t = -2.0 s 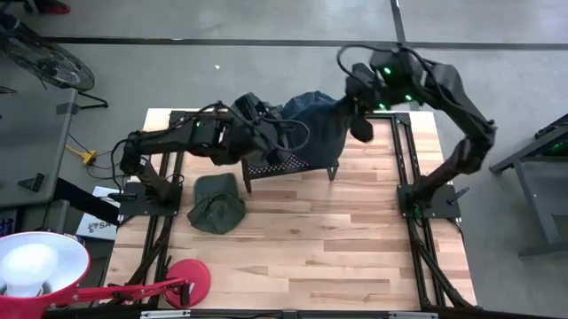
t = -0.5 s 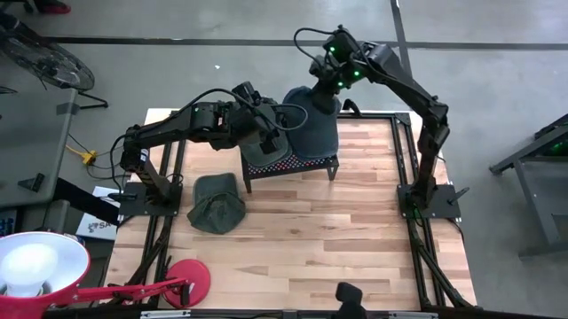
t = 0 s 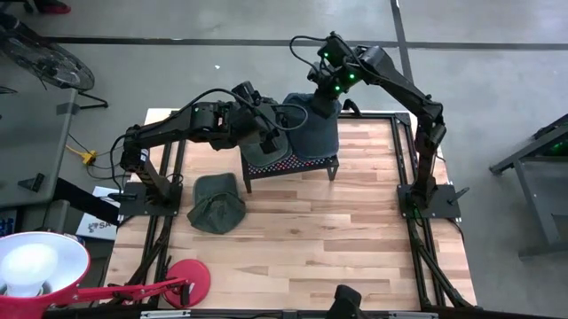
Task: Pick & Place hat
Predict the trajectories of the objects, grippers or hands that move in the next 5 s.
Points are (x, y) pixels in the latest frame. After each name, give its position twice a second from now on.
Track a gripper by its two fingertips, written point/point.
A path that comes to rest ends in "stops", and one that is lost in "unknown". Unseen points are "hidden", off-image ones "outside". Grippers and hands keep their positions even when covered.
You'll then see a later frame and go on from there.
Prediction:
robot's left gripper: (269, 98)/(279, 117) (269, 99)/(279, 117) (268, 98)/(278, 117) (249, 116)/(260, 133) (250, 162)/(263, 176) (244, 210)/(259, 221) (233, 221)/(249, 227) (233, 222)/(248, 227) (229, 221)/(243, 226) (225, 220)/(240, 225) (220, 219)/(234, 224)
robot's right gripper: (311, 104)/(311, 104) (309, 103)/(311, 99) (315, 96)/(319, 87) (337, 108)/(340, 95) (361, 140)/(359, 124) (372, 162)/(368, 146) (372, 165)/(369, 148) stops

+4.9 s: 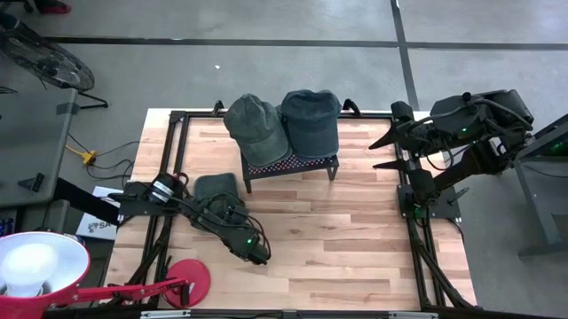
dark green baseball cap: (217, 204) (217, 204) (217, 206) (246, 213) (276, 219) (301, 222) (300, 223) (305, 222) (306, 220) stops
robot's left gripper: (220, 219)/(234, 224) (225, 225)/(231, 226) (232, 232)/(232, 232) (262, 254)/(262, 254) (281, 242)/(281, 242) (302, 227)/(302, 227) (302, 221)/(302, 221) (299, 225)/(299, 225) (302, 221)/(302, 221) (302, 213)/(302, 213) (302, 211)/(302, 211)
robot's right gripper: (373, 167)/(369, 151) (373, 167)/(369, 151) (373, 168)/(369, 151) (379, 181)/(372, 165) (392, 213)/(379, 198) (366, 228)/(353, 214) (336, 223)/(326, 209) (314, 215)/(304, 202) (314, 218)/(305, 204) (312, 214)/(305, 202) (309, 205)/(308, 204)

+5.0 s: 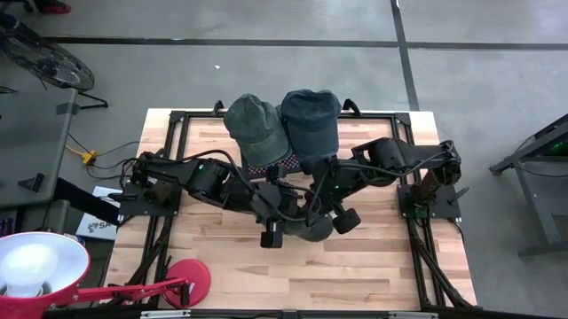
dark green baseball cap: (305, 217) (307, 199) (314, 205) (319, 214) (324, 224) (325, 226) (324, 225) (325, 222) (326, 222) (296, 192) (288, 165)
robot's left gripper: (302, 211)/(302, 211) (297, 193)/(297, 201) (290, 177)/(292, 193) (295, 179)/(295, 195) (304, 191)/(303, 207) (306, 203)/(303, 218) (309, 206)/(306, 221) (309, 210)/(309, 211) (310, 206)/(310, 208) (301, 193)/(301, 194) (286, 159)/(286, 161)
robot's right gripper: (309, 205)/(308, 204) (314, 193)/(314, 193) (323, 192)/(323, 192) (334, 202)/(334, 202) (335, 208)/(335, 208) (337, 213)/(337, 213) (337, 211)/(337, 211) (336, 208)/(336, 208) (336, 208)/(336, 208) (351, 188)/(349, 179) (375, 162)/(374, 151)

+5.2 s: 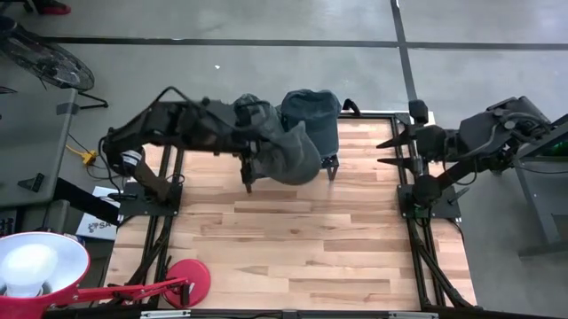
dark green baseball cap: (285, 154) (264, 136) (257, 131) stops
robot's left gripper: (279, 143)/(280, 145) (260, 129)/(260, 130) (250, 116)/(250, 117) (250, 109)/(250, 111) (260, 103)/(261, 104) (262, 94)/(263, 96) (261, 94)/(264, 100) (261, 86)/(266, 97) (253, 68)/(260, 80) (241, 56)/(248, 69) (259, 101)/(262, 115)
robot's right gripper: (377, 161)/(376, 150) (376, 150)/(377, 139) (376, 138)/(379, 127) (377, 130)/(381, 120) (378, 125)/(383, 115) (379, 124)/(383, 114) (379, 124)/(383, 114) (378, 127)/(382, 117) (380, 131)/(384, 121) (376, 136)/(381, 127) (354, 172)/(357, 166)

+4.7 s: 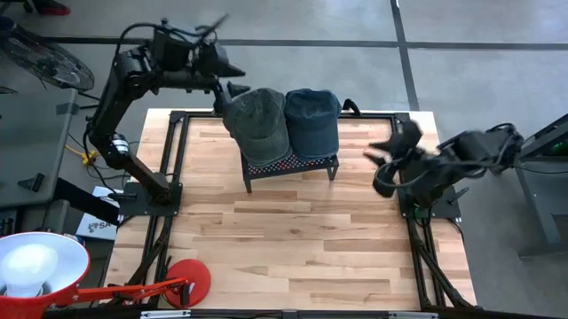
robot's left gripper: (245, 73)/(250, 86) (273, 120)/(276, 132) (266, 156)/(271, 167) (251, 170)/(255, 178) (242, 170)/(245, 178) (234, 165)/(237, 175) (221, 162)/(224, 171) stops
robot's right gripper: (366, 151)/(371, 143) (354, 179)/(356, 172) (352, 184)/(353, 179) (350, 191)/(350, 186) (351, 196)/(351, 191) (351, 195)/(351, 190) (356, 189)/(356, 184) (353, 183)/(353, 178) stops

